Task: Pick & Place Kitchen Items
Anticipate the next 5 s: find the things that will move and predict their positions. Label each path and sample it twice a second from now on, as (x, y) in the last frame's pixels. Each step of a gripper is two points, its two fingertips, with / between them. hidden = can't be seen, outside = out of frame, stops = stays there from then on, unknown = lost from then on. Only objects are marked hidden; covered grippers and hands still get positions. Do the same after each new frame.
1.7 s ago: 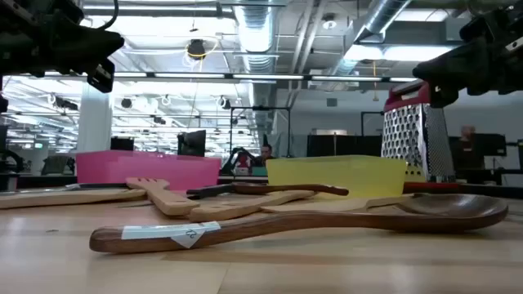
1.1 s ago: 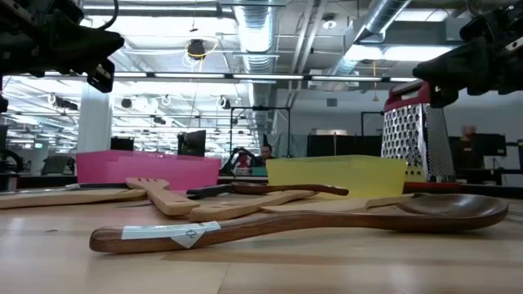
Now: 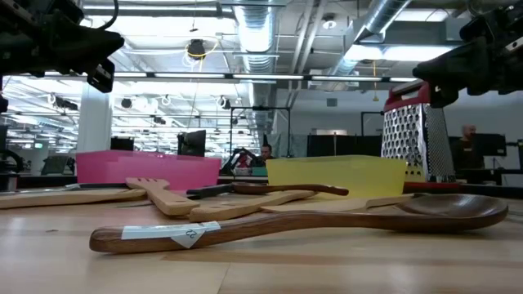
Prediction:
robot's left gripper: (121, 42)/(120, 42) (121, 42)/(120, 41) (121, 36)/(121, 35) (124, 16)/(123, 15) (133, 26)/(132, 25) (145, 50)/(136, 35) outside (172, 86)/(139, 76) (183, 125)/(147, 125) (195, 162)/(159, 165) (181, 202)/(141, 208)

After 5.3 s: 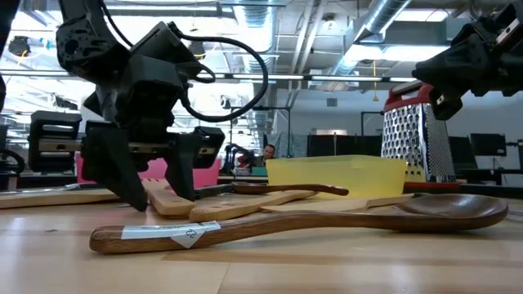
slotted wooden spatula: (162, 196) (160, 189) (165, 132) (149, 51) (100, 12) (97, 2) (99, 2) (130, 10) (173, 47) (179, 106) (172, 135)
robot's left gripper: (182, 210)/(143, 215) (174, 212)/(158, 215) (221, 114)/(211, 115) outside outside outside outside outside (221, 3)/outside (221, 90)/(224, 90) (212, 121)/(215, 120)

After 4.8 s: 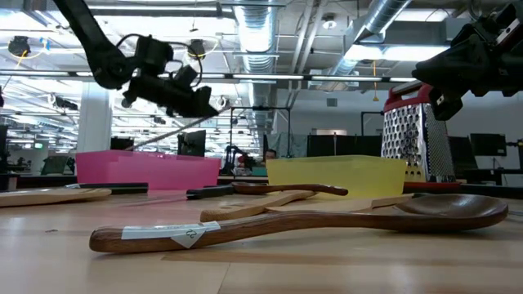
slotted wooden spatula: (172, 133) (173, 139) (169, 144) (166, 148) (163, 155) (163, 156) (163, 158) (163, 161) stops
robot's left gripper: (214, 114)/(217, 114) (206, 123)/(208, 122) (203, 128)/(206, 128) (201, 133)/(204, 133) (198, 145)/(201, 145) (198, 146)/(201, 146) (198, 146)/(201, 146) (198, 152)/(201, 152) (197, 154)/(200, 154) (196, 152)/(203, 153) (204, 87)/(212, 83)

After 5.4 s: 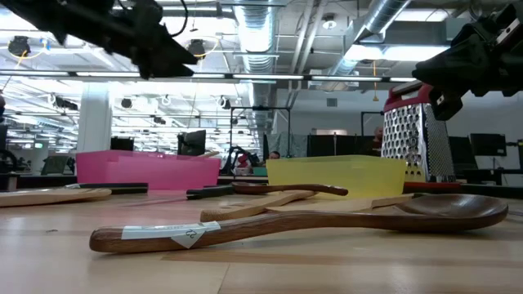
black-handled kitchen knife: (78, 189) (78, 189) (78, 189) (78, 189) (78, 189) (78, 189) (78, 189) (81, 188) (85, 188) (85, 180) (87, 138)
robot's left gripper: (192, 73)/(196, 63) (179, 57)/(175, 39) (140, 66)/(127, 35) (129, 121)/(123, 110) (122, 171)/(128, 174) (114, 178)/(122, 177) (107, 193)/(113, 197) (112, 194)/(114, 194) (119, 191)/(121, 191) (124, 187)/(126, 186) (148, 137)/(149, 133)

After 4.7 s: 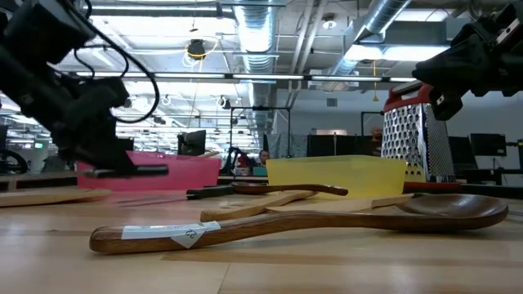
black-handled kitchen knife: (84, 174) (89, 114) (95, 53) (96, 4) (83, 2) (75, 2) (74, 2) (91, 2) (118, 2) stops
robot's left gripper: (132, 171)/(134, 170) (159, 104)/(161, 98) (173, 18)/(172, 9) outside outside outside outside outside outside outside outside
robot's right gripper: (414, 71)/(410, 77) (414, 71)/(410, 77) (414, 71)/(410, 77) (414, 71)/(410, 77) (414, 71)/(410, 77) (414, 71)/(410, 77) (416, 34)/(411, 42) (417, 19)/(412, 28) (416, 10)/(411, 20) (380, 14)/(378, 23) outside

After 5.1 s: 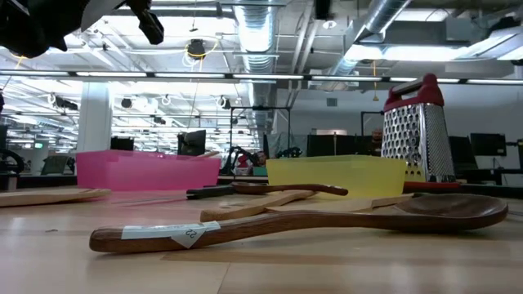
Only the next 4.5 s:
black-handled kitchen knife: (116, 2) (134, 10) (154, 13) (163, 15) (170, 17) (174, 18) (174, 20) (184, 25) (234, 47) (325, 91)
robot's left gripper: outside outside outside outside outside outside outside outside (199, 4)/outside (200, 10)/outside
robot's right gripper: outside outside outside outside outside outside outside outside outside (299, 63)/(305, 64)

